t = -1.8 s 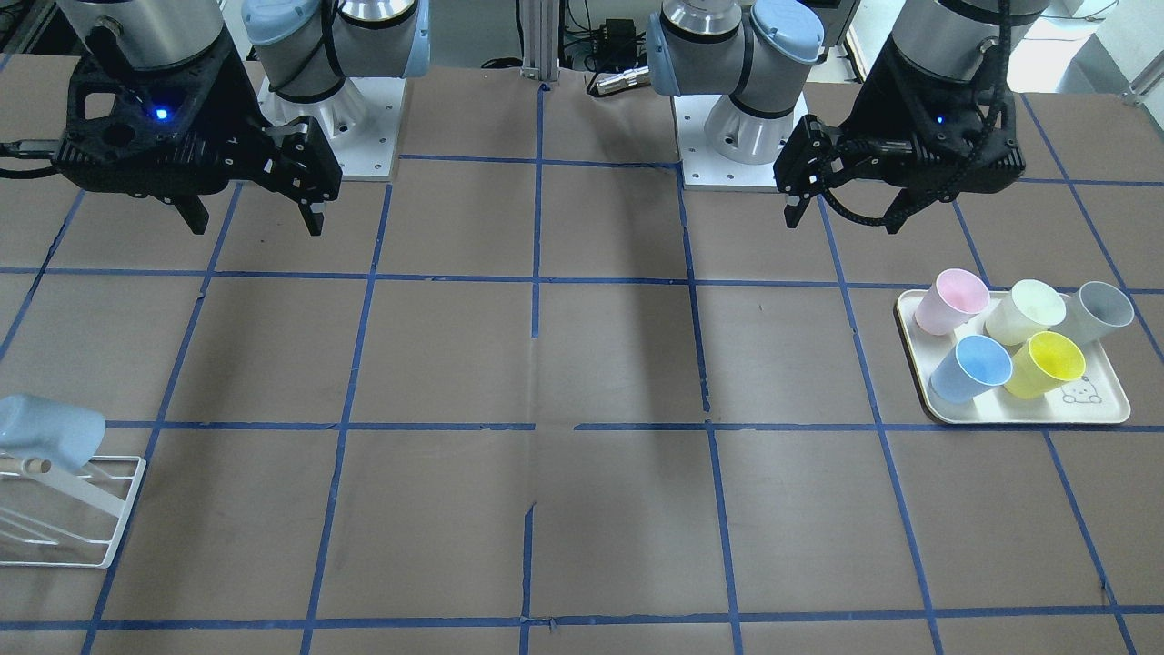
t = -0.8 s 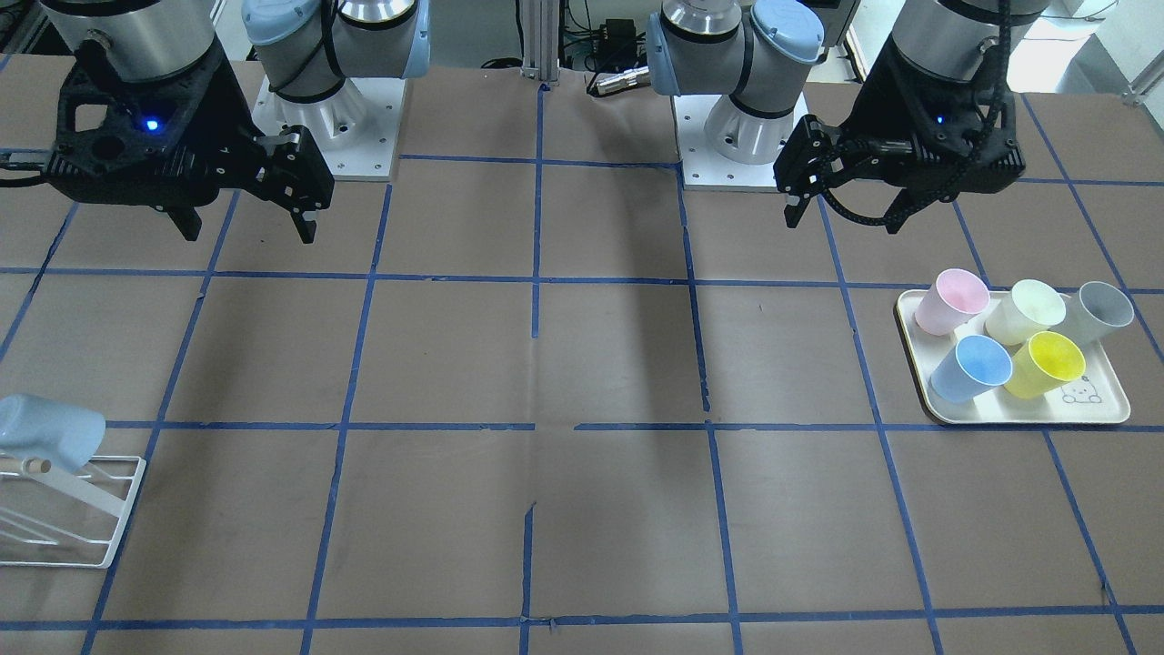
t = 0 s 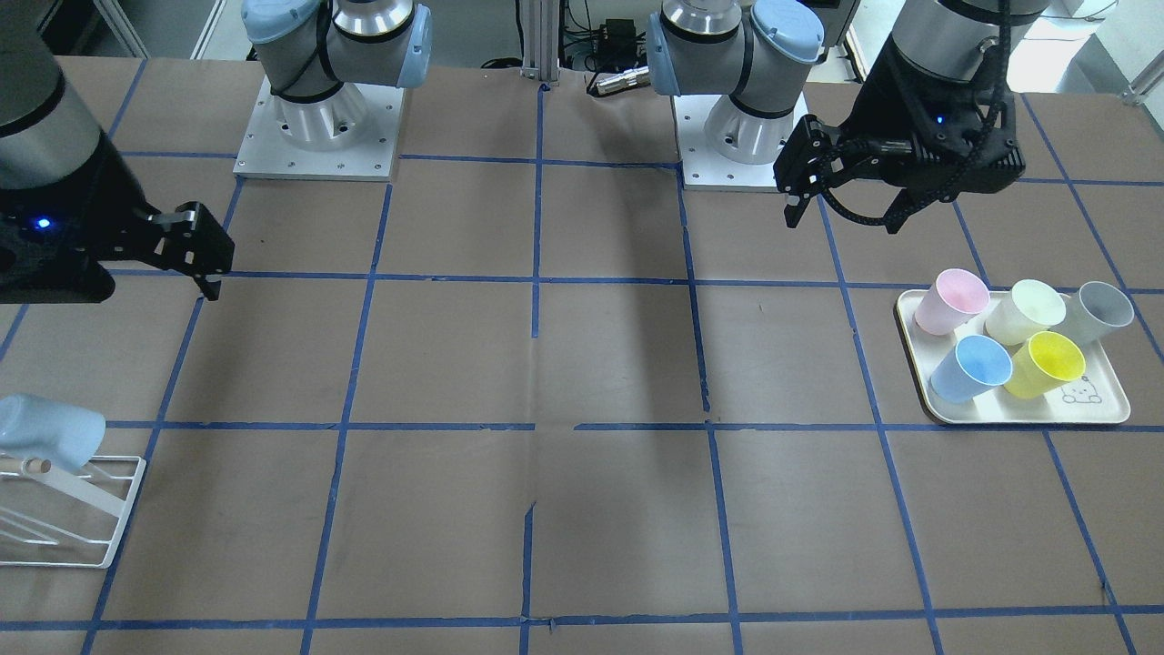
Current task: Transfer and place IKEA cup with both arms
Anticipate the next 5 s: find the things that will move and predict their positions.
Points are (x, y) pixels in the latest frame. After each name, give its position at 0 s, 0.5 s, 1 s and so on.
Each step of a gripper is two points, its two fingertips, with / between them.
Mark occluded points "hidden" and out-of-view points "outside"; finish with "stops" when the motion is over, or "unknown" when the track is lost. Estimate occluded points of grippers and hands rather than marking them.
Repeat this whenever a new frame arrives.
robot's right gripper: (216, 285)/(107, 285) (120, 299)/(9, 322) (65, 314)/outside (48, 336)/outside (40, 367)/outside (45, 381)/outside (51, 390)/outside (56, 394)/outside (54, 396)/outside (53, 397)/outside (46, 406)/outside

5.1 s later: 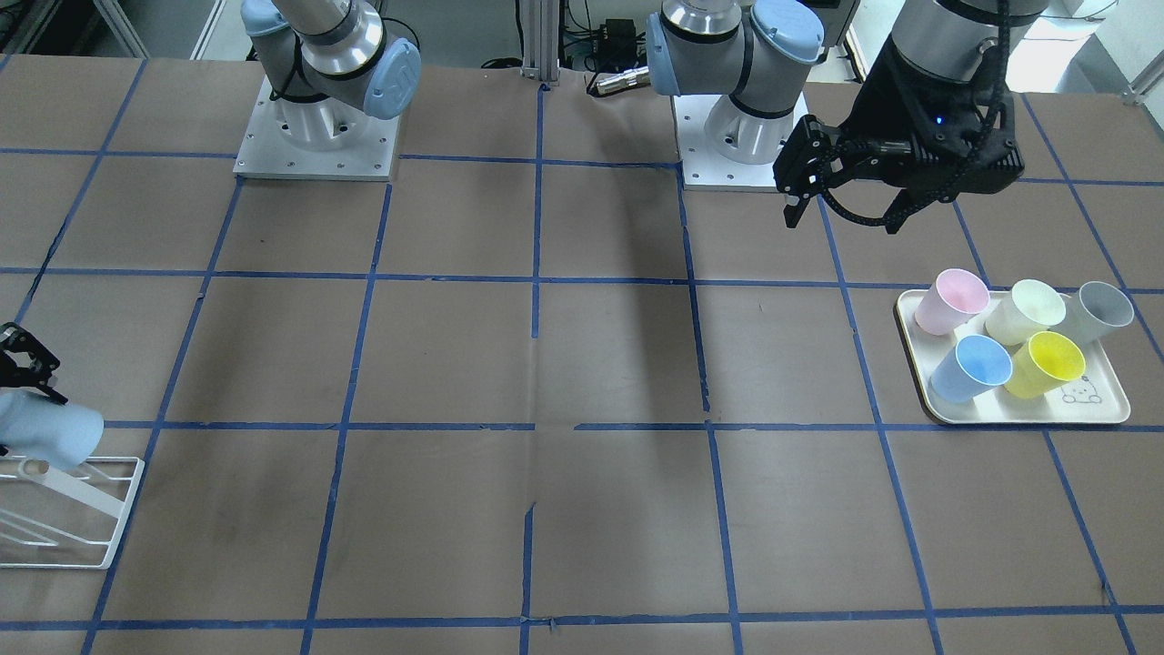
light blue cup: (47, 429) (35, 427) (23, 421) (12, 383) (13, 342) (95, 288) (178, 234) (269, 196) (364, 166) (406, 150) (444, 135)
robot's left gripper: (881, 229)/(793, 223) (881, 229)/(793, 223) (881, 229)/(793, 223) (881, 229)/(793, 223) (881, 229)/(793, 223) (860, 231)/(778, 218) (814, 238)/(757, 212) (740, 257)/(717, 214) (671, 272)/(664, 220) (611, 253)/(610, 193) (575, 238)/(581, 174)
robot's right gripper: (44, 407)/outside (36, 405)/outside (10, 396)/outside outside outside (61, 225)/outside (174, 186)/(128, 228) (268, 169)/(239, 201) (364, 144)/(337, 166) (432, 119)/(405, 147) (443, 109)/(414, 150)

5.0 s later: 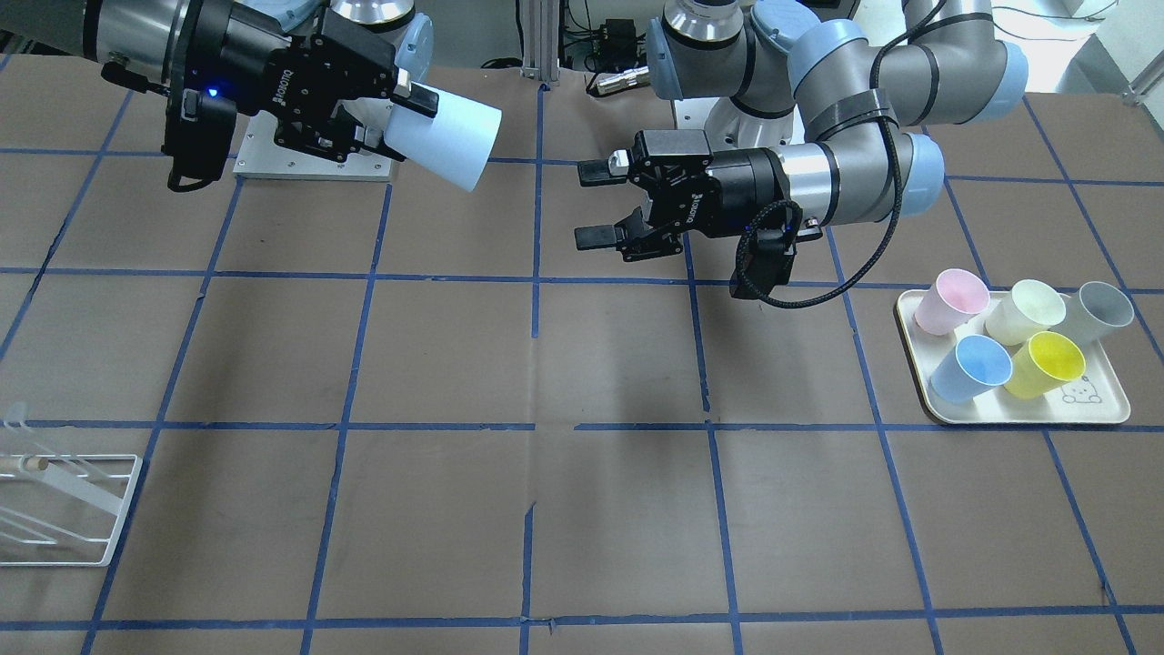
light blue cup: (444, 135) (449, 132) (454, 129) (461, 127) (470, 123) (479, 119) (489, 116) (490, 111) (491, 106) (495, 110) (523, 161)
robot's left gripper: (576, 237)/(582, 173) (542, 243)/(544, 184) (514, 229)/(516, 166) (505, 213)/(512, 147) (490, 189)/(504, 118) (488, 183)/(507, 109) (484, 179)/(500, 116) (480, 146)/(485, 121) (481, 140)/(486, 117) (483, 132)/(484, 126) (485, 138)/(485, 134)
robot's right gripper: (443, 109)/(414, 149) (448, 98)/(420, 145) (451, 99)/(424, 146) (461, 94)/(434, 143) (468, 93)/(441, 143) (478, 89)/(451, 139) (487, 86)/(460, 136) (488, 85)/(460, 135) (486, 81)/(456, 138) (483, 72)/(446, 142) (473, 78)/(432, 145)

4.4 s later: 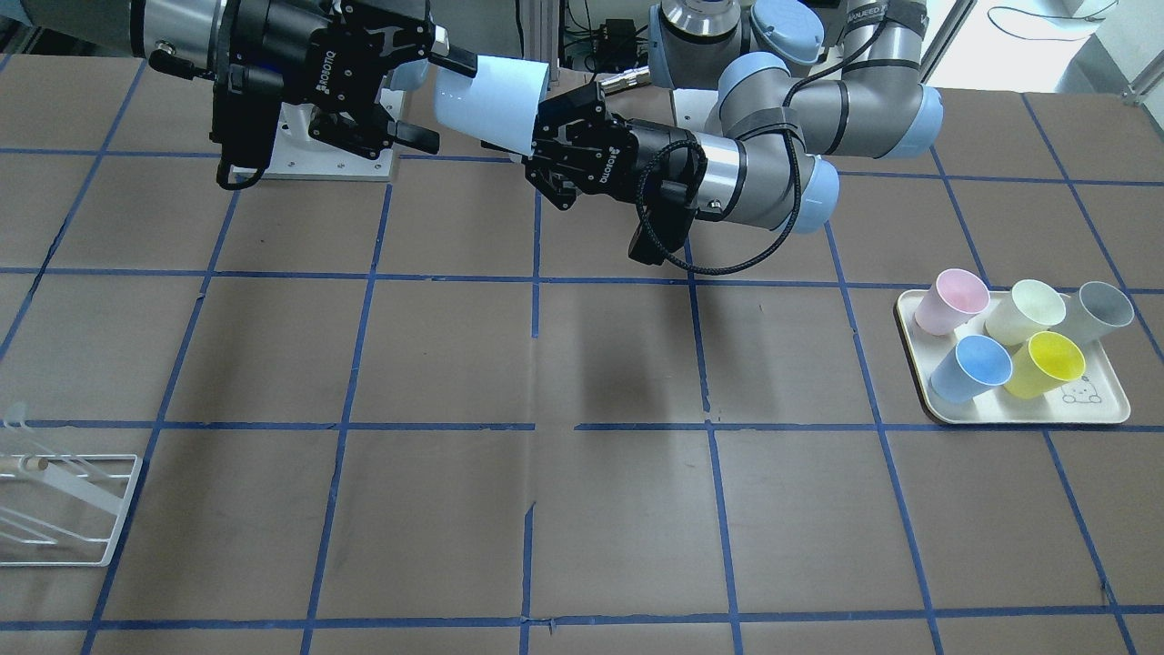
light blue cup: (491, 102) (519, 153) (546, 204) (574, 255) (701, 314) (859, 308) (1020, 292) (1073, 316) (1117, 343) (1137, 362) (1125, 369)
robot's left gripper: (482, 133)/(484, 124) (484, 135)/(485, 131) (498, 178)/(498, 175) (577, 280)/(576, 278) (711, 340)/(708, 339) (887, 328)/(884, 328) (1032, 312)/(1029, 311) (1129, 338)/(1126, 337) outside (1146, 385)/(1143, 384) (1132, 394)/(1129, 393)
robot's right gripper: (484, 71)/(446, 142) (476, 76)/(437, 144) (444, 97)/(394, 155) (373, 154)/(303, 184) (313, 199)/(230, 206) (316, 234)/(223, 231) (311, 238)/(210, 241) (314, 213)/(216, 214) (312, 196)/(213, 197) (305, 225)/(203, 227) (307, 228)/(205, 230)

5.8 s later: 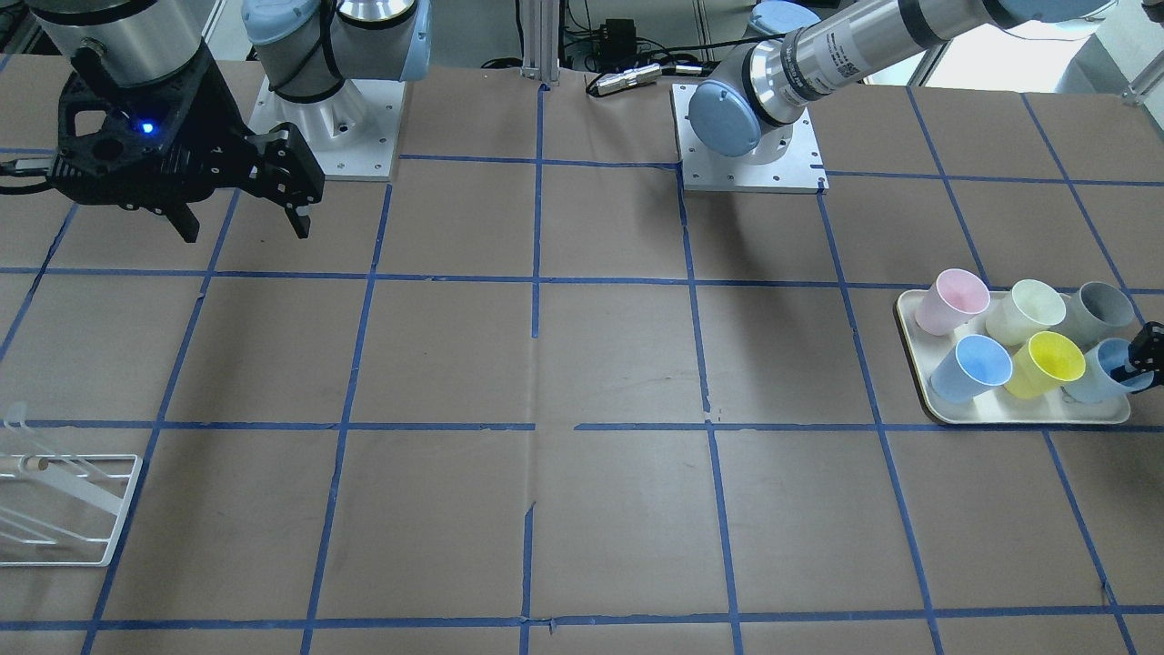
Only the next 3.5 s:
robot's left gripper: (1109, 392)/(1102, 388) (1133, 398)/(1095, 377) outside/(1137, 352) outside/(1131, 320) (1067, 298)/(989, 284) (901, 247)/(821, 239) (863, 216)/(779, 212) (846, 221)/(759, 217)

